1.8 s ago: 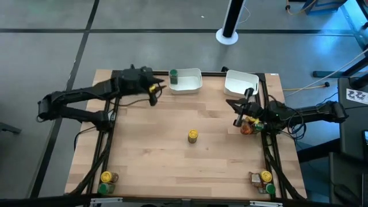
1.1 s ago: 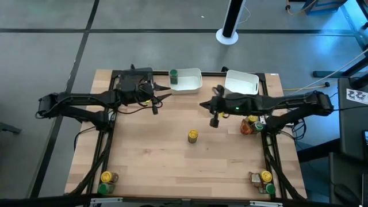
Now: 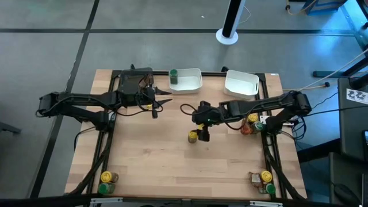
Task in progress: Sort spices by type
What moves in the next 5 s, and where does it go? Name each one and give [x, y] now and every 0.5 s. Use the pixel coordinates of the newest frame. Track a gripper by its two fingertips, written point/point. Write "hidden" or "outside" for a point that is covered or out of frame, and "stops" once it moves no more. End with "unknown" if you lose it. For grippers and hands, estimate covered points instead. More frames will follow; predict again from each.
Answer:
yellow-lidded spice jar: [193, 136] [193, 136] [193, 136] [193, 136] [193, 136] [193, 136] [194, 135] [197, 130] [208, 113] hidden hidden
robot's right gripper: [192, 132]/[193, 118] [192, 140]/[192, 126] [191, 142]/[192, 128] [191, 142]/[192, 129] [191, 141]/[192, 130] [192, 140]/[192, 132] [192, 139]/[192, 130] [197, 133]/[197, 124] [208, 113]/[210, 105] [223, 92]/[228, 85] [232, 79]/[238, 73]

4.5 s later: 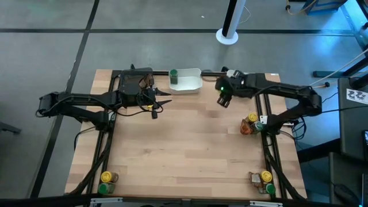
robot's right gripper: [224, 91]/[229, 83] [231, 78]/[238, 72] [231, 75]/[238, 71] [228, 76]/[235, 72] [228, 76]/[235, 73] [227, 77]/[234, 75] [226, 78]/[233, 76] [227, 78]/[236, 75] [232, 79]/[242, 75] [235, 88]/[243, 82] [234, 102]/[241, 96]

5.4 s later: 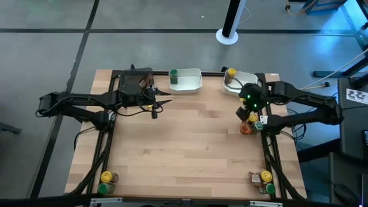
red spice bag: [246, 128] [246, 128] [246, 128] [246, 128] [246, 128] [245, 128] [243, 128] [241, 128] [229, 125] [213, 120] [205, 117]
robot's left gripper: [172, 95]/[172, 100] [172, 95]/[172, 100] [172, 95]/[172, 100] [172, 95]/[172, 100] [172, 95]/[172, 100] [172, 95]/[172, 100] [172, 95]/[172, 100] [172, 95]/[172, 100] [172, 95]/[172, 100] [179, 101]/[179, 105] [187, 103]/[186, 108]
robot's right gripper: [238, 116]/[245, 110] [242, 124]/[250, 118] [242, 125]/[250, 118] [241, 125]/[250, 118] [241, 129]/[250, 122] [238, 129]/[247, 123] [241, 131]/[247, 126] [241, 129]/[241, 129] [229, 125]/[229, 125] [213, 119]/[213, 118] [207, 116]/[207, 116]

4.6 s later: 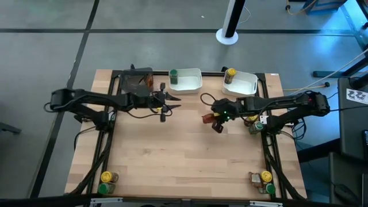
red spice bag: [210, 118] [204, 117] [200, 116] [197, 117] [196, 117] [196, 117] [195, 114] [190, 106] [185, 98] [178, 89] [159, 78]
robot's left gripper: [181, 101]/[181, 105] [188, 103]/[188, 110] [196, 108]/[196, 117] [197, 113]/[196, 121] [197, 112]/[196, 120] [197, 113]/[196, 119] [197, 116]/[197, 117] [197, 115]/[197, 116] [192, 108]/[192, 110] [177, 89]/[178, 90] [158, 80]/[159, 81]
robot's right gripper: [211, 118]/[211, 118] [206, 116]/[206, 116] [202, 114]/[202, 114] [198, 117]/[198, 117] [196, 116]/[196, 116] [196, 117]/[196, 116] [195, 117]/[195, 117] [195, 119]/[196, 115] [211, 114]/[212, 109] [206, 116]/[207, 110] [201, 121]/[202, 116]

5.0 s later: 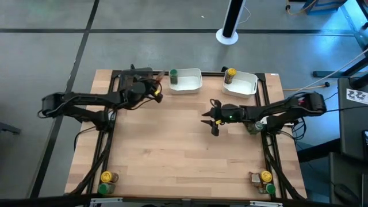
red spice bag: [159, 78] [159, 80] [170, 103] [173, 115] [173, 115] [173, 114] [173, 114] [174, 114] [174, 115] [174, 114] [172, 110]
robot's left gripper: [158, 80]/[159, 81] [159, 81]/[160, 82] [171, 105]/[171, 107] [174, 115]/[174, 116] [174, 114]/[174, 116] [174, 112]/[174, 114] [171, 108]/[171, 114] [173, 108]/[174, 115] [175, 105]/[176, 111] [175, 108]/[175, 110] [175, 108]/[175, 108]
robot's right gripper: [201, 121]/[202, 116] [200, 124]/[200, 119] [188, 116]/[189, 109] [180, 118]/[180, 108] [176, 115]/[176, 111] [176, 113]/[176, 113] [176, 110]/[176, 110] [176, 109]/[176, 109] [177, 111]/[177, 111] [177, 111]/[177, 111] [178, 114]/[177, 108]

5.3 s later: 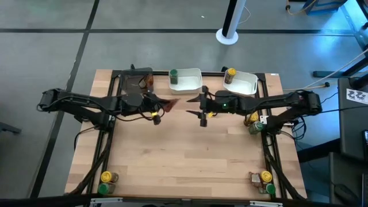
red spice bag: [170, 105] [155, 86] [145, 75] [137, 69] [134, 69] [134, 73] [134, 76] [134, 79] stops
robot's left gripper: [170, 101]/[170, 101] [155, 83]/[155, 83] [144, 71]/[144, 71] [136, 65]/[136, 65] [132, 71]/[132, 71] [131, 74]/[131, 74] [135, 76]/[135, 76] [137, 80]/[137, 80] [138, 81]/[138, 81] [136, 78]/[140, 79] [138, 74]/[142, 77]

